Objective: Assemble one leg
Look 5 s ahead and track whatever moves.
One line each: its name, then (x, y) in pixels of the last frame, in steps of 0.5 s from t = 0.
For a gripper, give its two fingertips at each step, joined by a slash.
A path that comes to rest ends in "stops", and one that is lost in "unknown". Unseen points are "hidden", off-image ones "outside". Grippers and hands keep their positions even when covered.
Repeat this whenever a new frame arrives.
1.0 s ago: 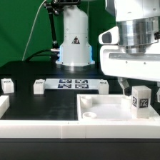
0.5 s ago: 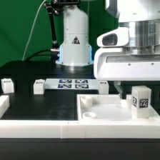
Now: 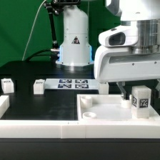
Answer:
robot gripper: (126, 100)/(159, 98) (129, 99)/(155, 100) (132, 98)/(152, 102) (135, 97)/(147, 103) (131, 98)/(155, 105) (127, 98)/(159, 103) (125, 100)/(159, 100) (128, 100)/(158, 101) (131, 99)/(154, 102) (133, 98)/(151, 104) (135, 98)/(148, 104)

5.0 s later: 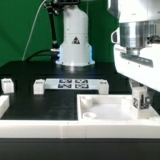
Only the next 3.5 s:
white table leg with markers: (141, 103) (142, 103) (142, 103) (142, 103) (141, 103) (128, 102) (125, 102) (125, 102)
white square tabletop: (112, 110) (112, 110) (112, 110) (112, 110) (112, 110) (104, 108) (101, 108) (101, 108)
robot gripper: (135, 98)/(148, 104) (128, 98)/(159, 106) (124, 99)/(159, 101) (126, 100)/(159, 99) (129, 100)/(153, 102) (118, 97)/(140, 102) (111, 97)/(137, 104) (108, 96)/(141, 106)

